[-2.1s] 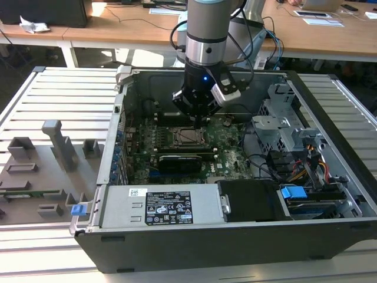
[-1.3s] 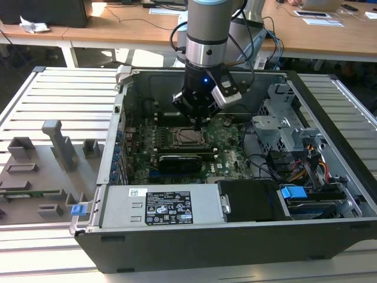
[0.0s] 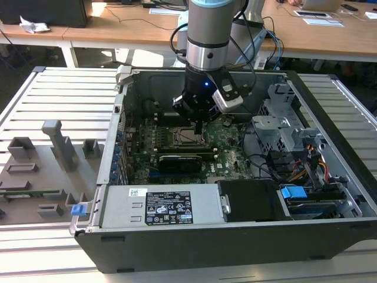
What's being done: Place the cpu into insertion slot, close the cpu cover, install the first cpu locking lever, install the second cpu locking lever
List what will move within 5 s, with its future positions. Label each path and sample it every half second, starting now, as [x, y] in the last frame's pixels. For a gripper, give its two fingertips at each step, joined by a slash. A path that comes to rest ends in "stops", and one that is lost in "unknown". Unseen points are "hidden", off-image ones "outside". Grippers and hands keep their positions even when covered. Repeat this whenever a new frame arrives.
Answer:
gripper: [198, 133]/[198, 133] [198, 134]/[198, 134] [198, 136]/[198, 136] [197, 139]/[197, 139] [195, 139]/[195, 139] [192, 139]/[192, 139] [186, 143]/[186, 143] [181, 146]/[181, 146] [175, 148]/[175, 148] [171, 149]/[171, 149] [171, 149]/[170, 149]

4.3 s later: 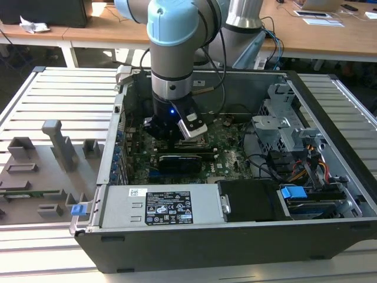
gripper: [172, 149]/[172, 149] [171, 149]/[170, 149] [171, 148]/[170, 148] [171, 147]/[171, 147] [172, 146]/[172, 146] [172, 144]/[172, 144] [172, 143]/[172, 143] [173, 137]/[172, 137] [173, 127]/[173, 127] [174, 124]/[173, 124] [185, 127]/[185, 127]

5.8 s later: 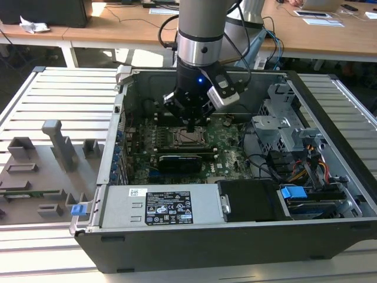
metal cpu locking lever: [188, 139] [188, 139] [188, 139] [187, 141] [187, 143] stops
gripper: [190, 131]/[190, 131] [190, 134]/[189, 134] [185, 138]/[185, 138] [181, 141]/[180, 141] [178, 144]/[178, 144] [175, 145]/[175, 146] [173, 147]/[173, 147] [173, 149]/[172, 149] [172, 149]/[172, 149] [172, 147]/[172, 147] [172, 146]/[172, 146]

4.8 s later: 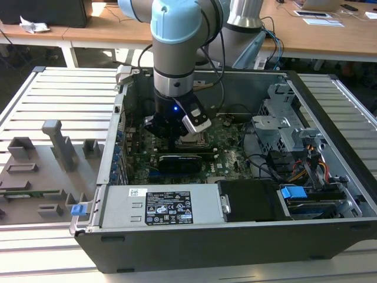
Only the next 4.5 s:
gripper: [172, 146]/[172, 146] [171, 146]/[171, 146] [172, 143]/[171, 143] [174, 141]/[174, 141] [182, 142]/[181, 142] [188, 141]/[188, 141] [194, 136]/[194, 136] [195, 129]/[194, 129] [196, 121]/[195, 121] [196, 115]/[196, 115]

